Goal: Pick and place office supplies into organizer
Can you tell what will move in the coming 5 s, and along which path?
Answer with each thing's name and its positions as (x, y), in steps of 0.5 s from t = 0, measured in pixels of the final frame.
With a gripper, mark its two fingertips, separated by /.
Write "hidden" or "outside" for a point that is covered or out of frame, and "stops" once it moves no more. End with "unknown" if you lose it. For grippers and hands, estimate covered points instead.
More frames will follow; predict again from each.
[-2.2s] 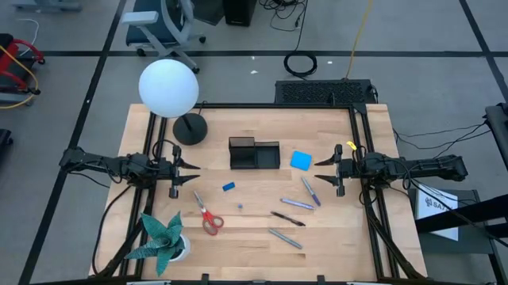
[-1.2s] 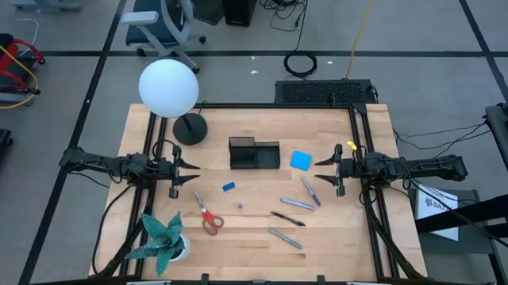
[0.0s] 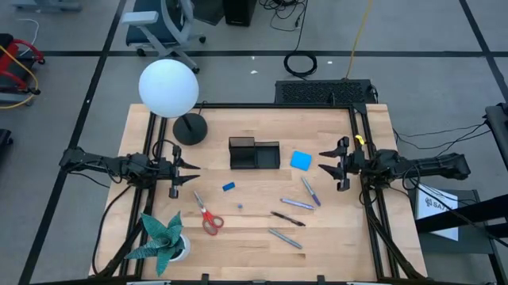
robot's right gripper: (318, 165)/(318, 155) (312, 177)/(310, 166) (302, 160)/(305, 149) (309, 152)/(313, 142) (320, 152)/(326, 144) (326, 163)/(332, 155) (324, 168)/(331, 162) (324, 174)/(331, 169) (323, 188)/(330, 182) (315, 190)/(322, 184) (310, 189)/(316, 183)

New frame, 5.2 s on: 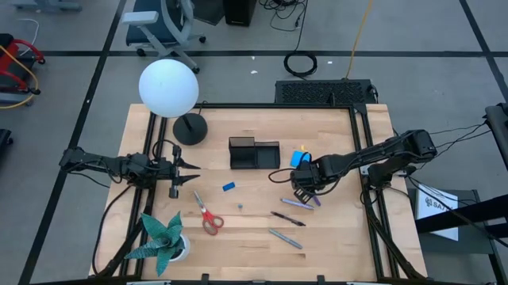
grey and purple pen: (311, 192) (311, 192) (311, 192) (311, 192) (311, 192) (310, 191) (303, 188) (283, 175) (272, 164) stops
robot's left gripper: (201, 170)/(200, 176) (201, 170)/(200, 176) (201, 170)/(200, 176) (201, 170)/(200, 176) (201, 170)/(200, 176) (201, 170)/(200, 176) (201, 170)/(200, 176) (201, 170)/(200, 176) (200, 164)/(200, 171) (187, 155)/(187, 161) (186, 144)/(187, 150)
robot's right gripper: (308, 189)/(314, 182) (306, 188)/(313, 182) (308, 195)/(314, 190) (310, 195)/(315, 189) (313, 193)/(314, 193) (312, 194)/(313, 193) (301, 189)/(301, 188) (280, 176)/(280, 175) (268, 161)/(269, 159) stops

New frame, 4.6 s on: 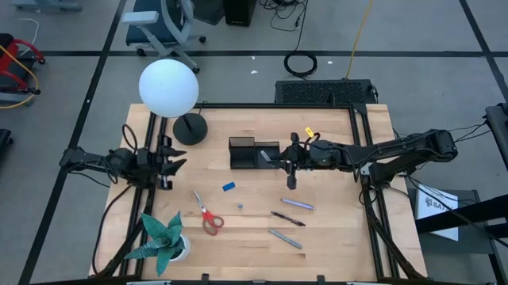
grey and purple pen: (270, 162) (270, 162) (270, 162) (270, 162) (269, 163) (269, 166) (267, 168) (264, 168) (261, 167) stops
robot's left gripper: (187, 153)/(187, 159) (187, 143)/(187, 149) (201, 141)/(202, 146) (232, 153)/(233, 159) (243, 146)/(246, 160) (261, 154)/(263, 168) (266, 155)/(267, 169) (266, 154)/(267, 168) (266, 157)/(267, 165) stops
robot's right gripper: (268, 160)/(268, 158) (267, 160)/(268, 158) (268, 160)/(268, 158) (268, 162)/(268, 161) (267, 162)/(267, 161) (267, 165)/(267, 164) (265, 168)/(265, 166) (263, 168)/(263, 167) (261, 170)/(261, 168) (261, 169)/(261, 166) (263, 169)/(263, 164)

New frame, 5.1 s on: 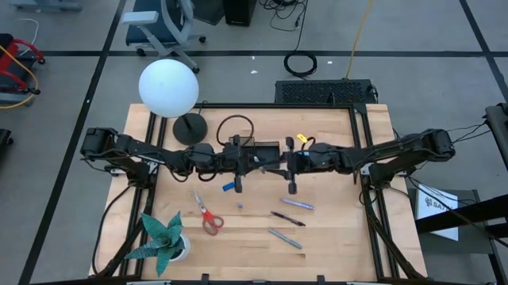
grey and purple pen: (260, 165) (259, 173) (259, 179) (259, 181) (259, 183) (266, 183) (274, 183) (275, 180) (276, 177) (276, 171) (272, 159)
robot's left gripper: (265, 160)/(265, 162) (264, 165)/(264, 167) (265, 170)/(265, 170) (265, 173)/(265, 174) (265, 172)/(265, 173) (271, 174)/(271, 175) (280, 173)/(280, 174) (280, 174)/(280, 176) (278, 166)/(279, 176) (256, 147)/(260, 160) (238, 141)/(243, 152)
robot's right gripper: (266, 169)/(266, 164) (276, 187)/(275, 182) (271, 190)/(270, 189) (265, 192)/(263, 194) (261, 193)/(259, 196) (259, 192)/(258, 194) (261, 195)/(261, 196) (261, 195)/(261, 195) (261, 193)/(261, 193) (262, 182)/(262, 182) (255, 156)/(256, 156)

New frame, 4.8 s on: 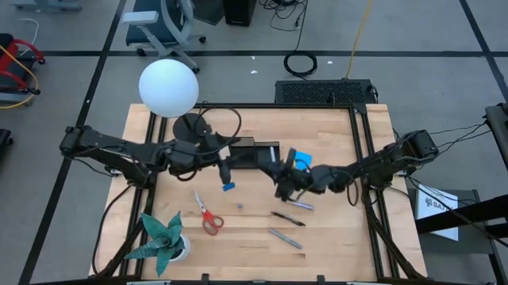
grey and purple pen: (275, 165) (268, 151) (261, 138) (247, 133) (240, 138) (240, 143) (239, 147) stops
robot's left gripper: (241, 139)/(246, 151) (235, 140)/(239, 148) (227, 139)/(230, 146) (227, 138)/(230, 145) (227, 138)/(230, 145) (227, 138)/(230, 145) (227, 138)/(230, 145) (227, 138)/(230, 145) (227, 138)/(230, 145) (226, 136)/(230, 143) (223, 129)/(227, 136)
robot's right gripper: (259, 164)/(259, 164) (254, 145)/(254, 145) (251, 129)/(251, 129) (238, 130)/(239, 130) (234, 137)/(234, 136) (234, 136)/(234, 135) (234, 138)/(235, 133) (238, 138)/(238, 133) (250, 166)/(249, 161) (267, 194)/(266, 189) (288, 200)/(288, 195)

